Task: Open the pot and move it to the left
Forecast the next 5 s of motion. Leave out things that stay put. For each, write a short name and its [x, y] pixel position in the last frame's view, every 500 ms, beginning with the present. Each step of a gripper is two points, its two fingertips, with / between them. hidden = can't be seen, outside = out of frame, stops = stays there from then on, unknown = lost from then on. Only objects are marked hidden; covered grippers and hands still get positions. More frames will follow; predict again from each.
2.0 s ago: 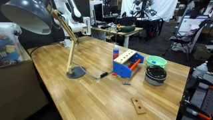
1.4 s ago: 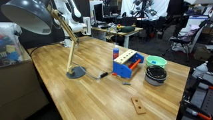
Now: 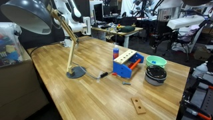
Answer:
black pot lid: [156, 72] [156, 72] [156, 72] [156, 72] [156, 72] [156, 72] [155, 72] [154, 72] [154, 71] [153, 66] [152, 72]
gripper: [167, 49]/[155, 53] [166, 57]/[154, 60] [166, 57]/[154, 60] [166, 64]/[154, 68] [162, 67]/[150, 71] [161, 68]/[150, 73] [160, 70]/[151, 73] [158, 70]/[154, 71] [157, 68]/[153, 70] [157, 64]/[153, 66] [155, 69]/[153, 72]

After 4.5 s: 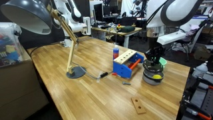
black pot lid: [153, 66] [152, 72] [153, 79] [156, 86] [158, 90] [156, 92] [154, 96] stops
gripper: [157, 64]/[153, 65] [156, 69]/[153, 71] [156, 75]/[154, 78] [160, 83]/[159, 86] [161, 86]/[160, 90] [160, 87]/[159, 91] [156, 81]/[154, 90] [157, 80]/[154, 90] [156, 73]/[150, 82] [158, 64]/[149, 70] [163, 62]/[151, 65]

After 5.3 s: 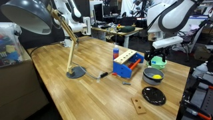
grey pot: [153, 76] [153, 76] [153, 76] [153, 76] [153, 75] [152, 74] [151, 74] [153, 74] [154, 79] [154, 89] [147, 98]
yellow lemon: [157, 78] [157, 78] [157, 78] [157, 78] [155, 76] [150, 74] [146, 73] [147, 72] [147, 77] [146, 87] [139, 97]
gripper: [163, 62]/[151, 65] [163, 63]/[151, 66] [166, 69]/[154, 73] [167, 72]/[158, 74] [164, 74]/[162, 74] [160, 71]/[159, 71] [160, 72]/[159, 72] [161, 71]/[160, 71] [161, 73]/[161, 74] [159, 81]/[159, 81] [151, 89]/[151, 89]

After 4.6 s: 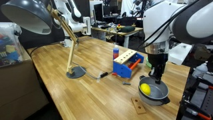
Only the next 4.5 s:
grey pot: [153, 91] [146, 99] [144, 100] [136, 102] [119, 114] [115, 118] [113, 119] stops
yellow lemon: [145, 89] [137, 98] [136, 99] [128, 101] [110, 118] hidden hidden hidden hidden hidden
gripper: [158, 82]/[158, 83] [150, 90]/[149, 90] [149, 90]/[149, 91] [141, 91]/[141, 92] [125, 105]/[124, 106] [119, 116]/[119, 118] [121, 104]/[117, 114] [121, 104]/[117, 116] [124, 102]/outside [130, 95]/[127, 114]

